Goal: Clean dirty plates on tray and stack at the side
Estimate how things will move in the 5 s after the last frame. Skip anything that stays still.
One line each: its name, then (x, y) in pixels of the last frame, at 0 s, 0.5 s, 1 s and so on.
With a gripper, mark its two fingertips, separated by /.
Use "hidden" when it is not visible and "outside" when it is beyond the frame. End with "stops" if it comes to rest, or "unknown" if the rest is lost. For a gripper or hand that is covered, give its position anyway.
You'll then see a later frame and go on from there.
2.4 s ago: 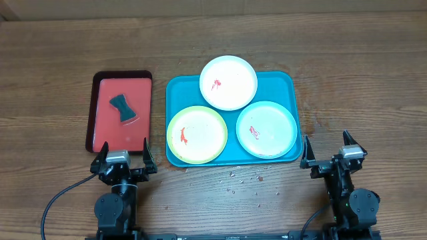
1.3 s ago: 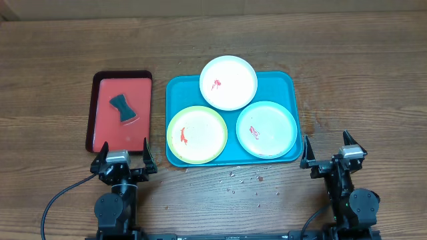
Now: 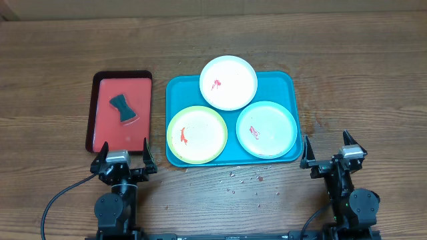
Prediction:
robot's left gripper: (108, 143)/(144, 139) (112, 129)/(153, 135) (96, 122)/(143, 127) (114, 75)/(154, 83) (95, 91)/(131, 83) (96, 111)/(121, 90) (103, 108)/(128, 89) (110, 110)/(131, 96) (112, 107)/(129, 96) (114, 107)/(127, 99) (126, 116)/(130, 113)

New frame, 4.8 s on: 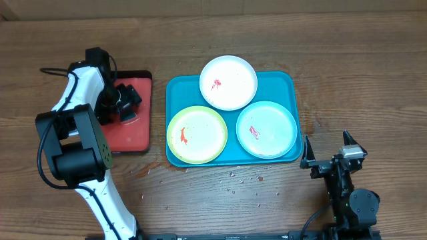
dark green sponge: (123, 108) (124, 110) (124, 110) (123, 109) (123, 109) (123, 108) (122, 106) (121, 106) (121, 106) (120, 107) (113, 97)
robot's left gripper: (113, 122)/(137, 106) (122, 120)/(137, 109) (131, 119)/(133, 118) (111, 116)/(136, 100) (120, 104)/(120, 103) (117, 119)/(135, 107) (117, 121)/(138, 107) (123, 117)/(133, 111) (109, 112)/(129, 101) (118, 112)/(118, 112) (113, 96)/(113, 96)

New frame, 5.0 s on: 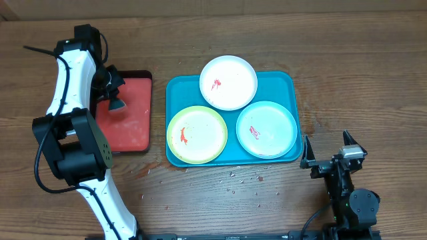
dark green sponge: (113, 97) (117, 100) (111, 95) (121, 109) (126, 101) (155, 97) (204, 121) (205, 132) stops
robot's left gripper: (113, 96)/(113, 96) (119, 103)/(119, 103) (112, 94)/(113, 94) (107, 81)/(108, 81) (128, 106)/(128, 106) (155, 90)/(155, 90) (208, 123)/(208, 123) (203, 128)/(210, 129) (191, 110)/(207, 111) (162, 98)/(194, 96) (162, 99)/(194, 96)
robot's right gripper: (307, 136)/(344, 132) (307, 136)/(344, 132) (307, 136)/(344, 132) (307, 136)/(345, 132) (307, 136)/(344, 132) (307, 136)/(344, 132) (307, 136)/(344, 132) (307, 136)/(344, 132) (301, 137)/(341, 123) (300, 127)/(339, 112) (266, 103)/(285, 93)

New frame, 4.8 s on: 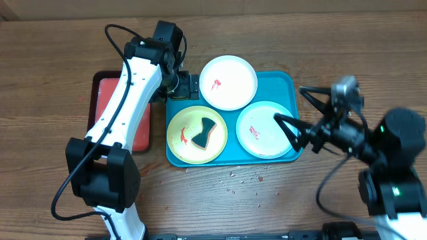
robot's left gripper: (162, 99)/(194, 96) (161, 99)/(194, 96) (161, 99)/(194, 96) (161, 98)/(194, 96) (161, 99)/(194, 96) (166, 100)/(196, 97) (186, 118)/(204, 118) (191, 123)/(208, 124) (193, 124)/(209, 126) (198, 132)/(212, 134) (198, 134)/(204, 135)
robot's right gripper: (270, 112)/(293, 87) (242, 117)/(270, 120) (216, 129)/(238, 134) (216, 131)/(244, 144) (221, 135)/(238, 143) (222, 138)/(234, 144) (228, 141)/(231, 143) (226, 143)/(232, 146) (227, 144)/(228, 145) stops

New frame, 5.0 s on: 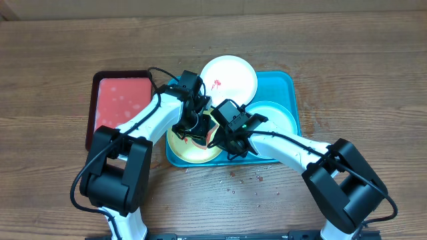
dark green sponge: (204, 133) (192, 127) (180, 120) (189, 125) (173, 121) (151, 102) (113, 105) stops
yellow plate: (197, 134) (196, 133) (196, 131) (196, 132) (195, 132) (188, 120) (206, 82) (204, 84) (203, 86) (202, 87) (304, 63)
robot's left gripper: (198, 134)/(204, 135) (178, 137)/(178, 137) (179, 122)/(179, 122) (190, 126)/(190, 126) (170, 123)/(170, 123) (146, 99)/(147, 99) (111, 106)/(111, 106) stops
robot's right gripper: (227, 144)/(228, 144) (227, 144)/(227, 144) (226, 144)/(227, 144) (226, 144)/(227, 144) (226, 144)/(226, 144) (221, 122)/(221, 122) (238, 78)/(238, 78) (214, 75)/(214, 75) (219, 82)/(219, 82) (236, 79)/(236, 79) (344, 52)/(344, 52)

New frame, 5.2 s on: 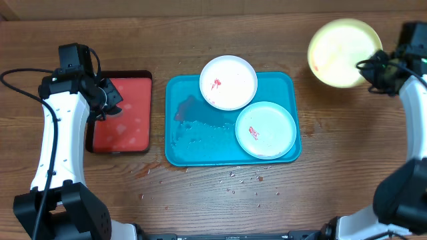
dark green sponge: (113, 105) (113, 105) (113, 105) (113, 104) (114, 104) (115, 105) (123, 101) (140, 95) (157, 95) (167, 102) (176, 109)
yellow plate: (345, 53) (342, 87) (338, 91) stops
white plate: (228, 83) (228, 83) (228, 83) (228, 83) (226, 83) (223, 83) (209, 93) (200, 106) stops
robot's left gripper: (110, 106)/(110, 106) (110, 106)/(110, 106) (109, 105)/(110, 105) (109, 104)/(110, 104) (112, 106)/(112, 106) (113, 105)/(113, 105) (122, 101)/(122, 101) (138, 99)/(138, 99) (163, 93)/(163, 93) (203, 102)/(203, 101) (180, 117)/(181, 117)
robot's right gripper: (374, 76)/(374, 76) (357, 97)/(367, 108) (302, 62)/(321, 72) (249, 79)/(275, 85) (244, 90)/(256, 94) (248, 93)/(253, 95) (236, 101)/(236, 101) (226, 107)/(239, 107) (226, 109)/(228, 109) stops

